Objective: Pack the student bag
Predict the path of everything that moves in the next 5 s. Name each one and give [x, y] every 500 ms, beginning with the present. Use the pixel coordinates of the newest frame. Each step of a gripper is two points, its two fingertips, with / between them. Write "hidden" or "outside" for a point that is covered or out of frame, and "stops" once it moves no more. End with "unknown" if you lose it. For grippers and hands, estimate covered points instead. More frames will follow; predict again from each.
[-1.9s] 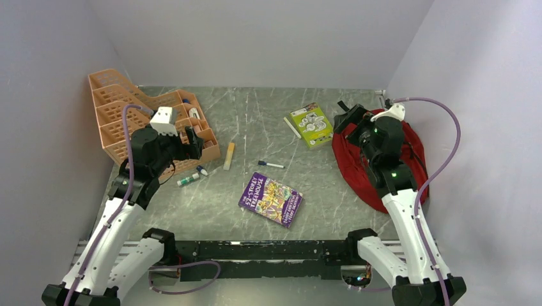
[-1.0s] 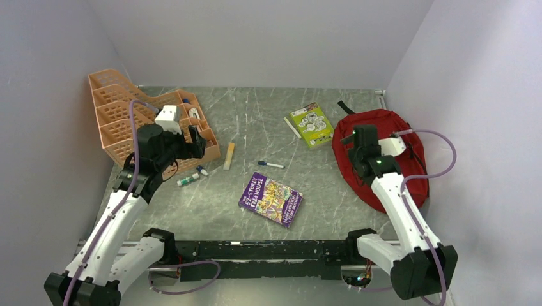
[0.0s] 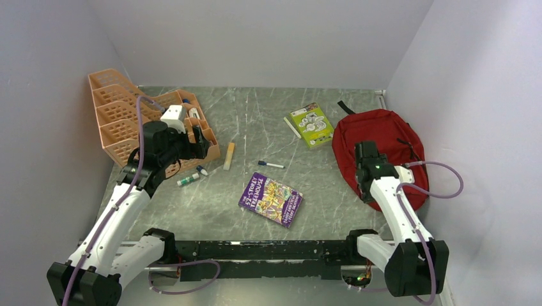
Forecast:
red backpack: [380, 160] [380, 160] [380, 160] [381, 155] [387, 140] [370, 127] [334, 112] [280, 127] [276, 151] [279, 159] [282, 164]
robot's left gripper: [187, 141]/[209, 143] [188, 142]/[209, 143] [188, 142]/[210, 144] [188, 143]/[209, 144] [188, 142]/[209, 144] [188, 142]/[210, 143] [177, 124]/[201, 126] [179, 137]/[201, 142] [188, 143]/[209, 146] [207, 139]/[224, 138] [252, 163]/[268, 165]
robot's right gripper: [365, 170]/[371, 195] [368, 178]/[372, 201] [369, 180]/[373, 201] [374, 183]/[374, 183] [388, 144]/[388, 144] [381, 113]/[381, 113] [338, 89]/[338, 89] [276, 108]/[276, 108] [284, 147]/[284, 147] [302, 157]/[302, 157] [310, 174]/[310, 174]

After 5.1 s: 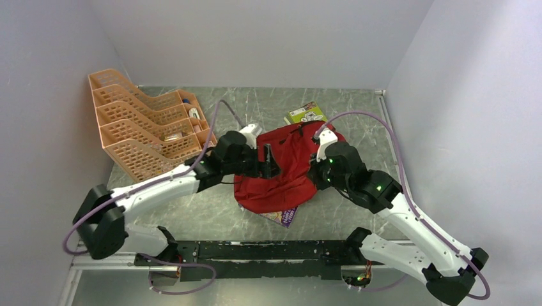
red backpack: [283, 166] [283, 166] [285, 163] [299, 139] [287, 134] [282, 151] [282, 160] [285, 161] [288, 163] [285, 170] [284, 174]
pale stick-shaped pen: [292, 128] [292, 128] hidden hidden hidden hidden [285, 118] hidden hidden [285, 118] [285, 118]
robot's left gripper: [264, 168]/[281, 170] [283, 155]/[297, 156] [294, 158]/[294, 158] [302, 120]/[302, 120] [287, 119]/[287, 119] [283, 135]/[283, 135] [286, 143]/[286, 143] [295, 143]/[295, 143] [295, 151]/[295, 151] [293, 174]/[293, 174] [287, 185]/[287, 185]
robot's right gripper: [308, 174]/[308, 174] [305, 174]/[305, 174] [306, 174]/[308, 173] [312, 173]/[330, 172] [341, 167]/[356, 174] [327, 170]/[336, 174] [318, 188]/[323, 190] [301, 201]/[306, 203] [303, 184]/[313, 186] [311, 178]/[326, 184] [317, 159]/[337, 166]

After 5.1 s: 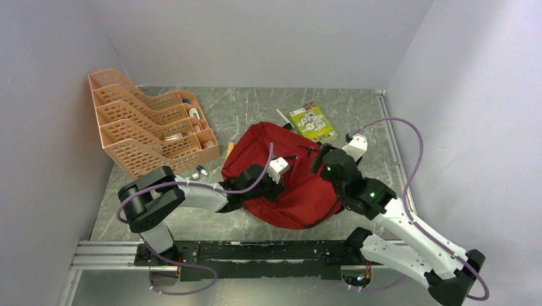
red backpack: [284, 175] [284, 177] [284, 177] [285, 178] [285, 178] [285, 179] [286, 175] [288, 162] [289, 153] [287, 154] [285, 155]
purple book: hidden hidden hidden hidden hidden hidden hidden hidden [263, 199] [257, 198] [251, 197]
robot's left gripper: [286, 189]/[286, 189] [286, 193]/[286, 193] [289, 194]/[289, 194] [290, 194]/[290, 194] [290, 194]/[290, 194] [289, 195]/[289, 195] [289, 193]/[289, 193] [293, 157]/[293, 157] [280, 138]/[280, 138] [280, 140]/[280, 140] [266, 131]/[282, 139]
robot's right gripper: [316, 158]/[334, 164] [318, 154]/[330, 158] [307, 158]/[319, 162] [308, 152]/[315, 154] [312, 156]/[313, 156] [327, 153]/[327, 153] [334, 168]/[334, 168] [335, 170]/[335, 170] [332, 175]/[332, 175] [313, 193]/[313, 193] [307, 186]/[310, 187]

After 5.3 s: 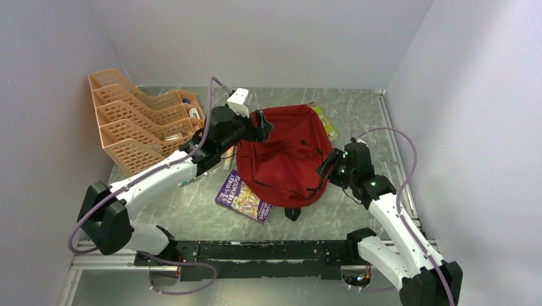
robot's left gripper: [255, 121]/[273, 127] [276, 150]/[294, 158] [282, 163]/[301, 172] [295, 178]/[310, 187] [310, 193]/[320, 201] [307, 193]/[317, 201] [313, 196]/[315, 198] [315, 194]/[315, 194] [313, 191]/[313, 191] [304, 195]/[304, 195] [282, 185]/[282, 185]
robot's right gripper: [317, 170]/[330, 176] [318, 170]/[336, 179] [315, 180]/[322, 184] [317, 178]/[317, 178] [317, 177]/[317, 177] [316, 177]/[317, 177] [316, 177]/[317, 177] [320, 176]/[321, 177] [323, 176]/[323, 176] [326, 171]/[326, 171] [330, 166]/[330, 167]

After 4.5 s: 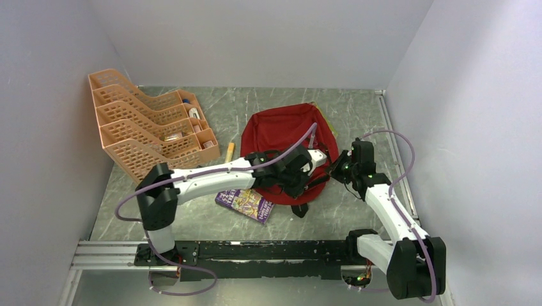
robot's left gripper: [302, 195]/[302, 195] [279, 185]/[279, 185] [246, 175]/[246, 175] [248, 179]/[248, 179] [253, 180]/[253, 180] [255, 180]/[255, 180] [256, 181]/[256, 181] [257, 182]/[257, 182] [258, 183]/[258, 183] [260, 184]/[260, 184] [261, 178]/[261, 178]
robot's right gripper: [327, 170]/[327, 170] [330, 166]/[330, 167] [329, 167]/[330, 167] [332, 157]/[342, 164] [309, 151]/[319, 150] [274, 180]/[282, 168] [276, 191]/[278, 178] [274, 191]/[274, 179] [272, 190]/[272, 179] [273, 187]/[273, 184] [282, 187]/[282, 187]

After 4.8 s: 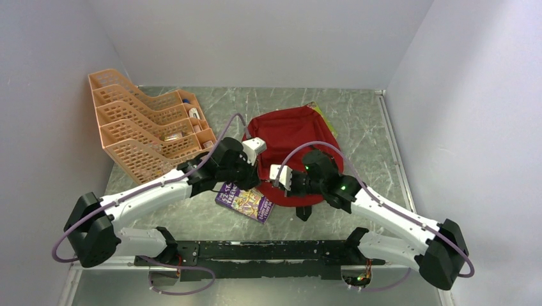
red backpack: [296, 156] [299, 157] [294, 160] [301, 161] [295, 163] [292, 167] stops
robot's left gripper: [260, 182]/[260, 182] [255, 169]/[255, 169] [248, 158]/[248, 158] [255, 158]/[256, 158] [236, 136]/[253, 138] [225, 148]/[247, 146] [228, 168]/[247, 166] [246, 191]/[266, 188] [248, 195]/[261, 193] [249, 202]/[251, 202] [252, 203]/[253, 203]
robot's right gripper: [279, 185]/[279, 185] [291, 187]/[291, 187] [300, 187]/[300, 186] [304, 189]/[304, 189] [290, 186]/[290, 185] [273, 191]/[277, 182] [282, 179]/[288, 167] [290, 185]/[296, 173] [288, 190]/[293, 177] [283, 199]/[285, 186] [282, 205]/[282, 192]

